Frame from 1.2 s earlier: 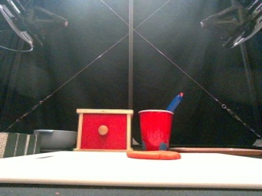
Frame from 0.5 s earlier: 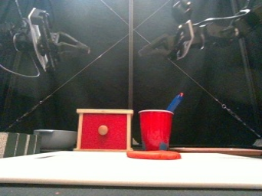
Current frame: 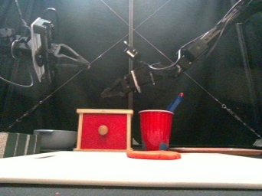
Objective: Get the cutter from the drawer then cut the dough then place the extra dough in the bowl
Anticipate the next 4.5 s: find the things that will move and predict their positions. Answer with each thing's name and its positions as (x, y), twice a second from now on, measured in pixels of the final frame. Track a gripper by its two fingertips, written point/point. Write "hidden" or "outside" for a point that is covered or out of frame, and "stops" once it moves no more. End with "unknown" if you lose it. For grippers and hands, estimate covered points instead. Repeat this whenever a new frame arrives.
left gripper: (90, 65)/(89, 67) (89, 68)/(88, 71) (95, 67)/(90, 87) (104, 101)/(94, 122) (108, 114)/(97, 132) (110, 119)/(98, 135) (111, 122)/(100, 137) (109, 124)/(99, 137) (106, 126)/(98, 137) (105, 127)/(97, 137)
right gripper: (102, 95)/(103, 97) (96, 108)/(97, 110) (95, 109)/(97, 110) stops

